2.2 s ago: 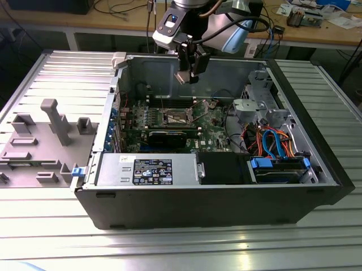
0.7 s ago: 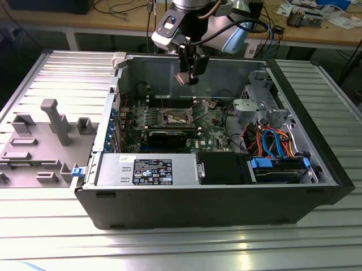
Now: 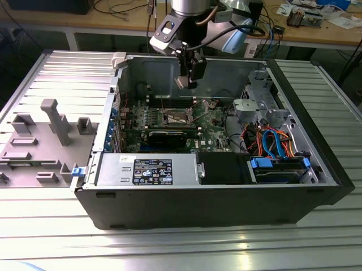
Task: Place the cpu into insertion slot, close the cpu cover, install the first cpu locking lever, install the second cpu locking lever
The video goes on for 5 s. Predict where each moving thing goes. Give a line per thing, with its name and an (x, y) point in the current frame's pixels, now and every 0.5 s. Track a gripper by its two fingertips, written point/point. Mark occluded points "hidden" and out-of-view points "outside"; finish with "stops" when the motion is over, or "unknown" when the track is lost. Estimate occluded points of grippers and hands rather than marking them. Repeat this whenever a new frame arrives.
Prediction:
silver CPU chip: (184, 82) (184, 84) (184, 85) (184, 85) (184, 87) (184, 89) (184, 91) stops
gripper: (191, 88)/(185, 78) (190, 91)/(185, 80) (190, 91)/(185, 80) (190, 91)/(185, 80) (190, 91)/(185, 80) (189, 93)/(185, 82) (189, 96)/(185, 86) (188, 99)/(185, 88) stops

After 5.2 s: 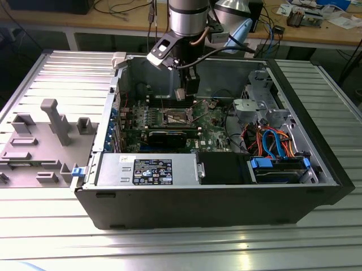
silver CPU chip: (184, 94) (184, 96) (184, 98) (184, 100) (184, 102) (184, 103) (184, 105) (184, 106) (183, 108) (180, 111) (180, 112)
gripper: (188, 100)/(185, 90) (188, 103)/(185, 93) (187, 107)/(185, 96) (187, 108)/(185, 97) (187, 108)/(185, 97) (187, 108)/(185, 97) (186, 109)/(185, 99) (186, 112)/(185, 101) (185, 115)/(183, 104) (182, 117)/(181, 107) (182, 118)/(181, 108)

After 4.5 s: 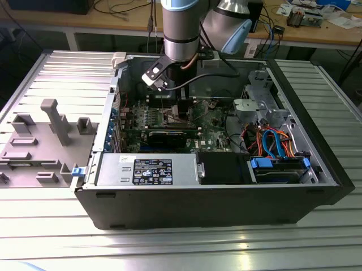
gripper: (182, 117)/(181, 107) (182, 118)/(181, 108) (180, 119)/(180, 109) (180, 119)/(179, 109) (180, 119)/(179, 109) (179, 119)/(178, 109) (178, 120)/(177, 110) (178, 121)/(177, 111) stops

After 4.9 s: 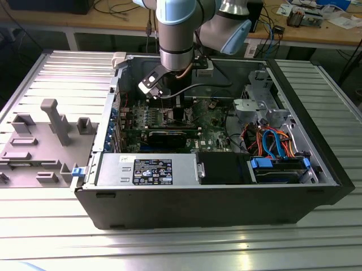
gripper: (178, 123)/(177, 113) (178, 123)/(177, 113) (178, 124)/(177, 113) (178, 124)/(177, 112) (178, 122)/(177, 111) (178, 120)/(177, 109) (178, 116)/(177, 112) stops

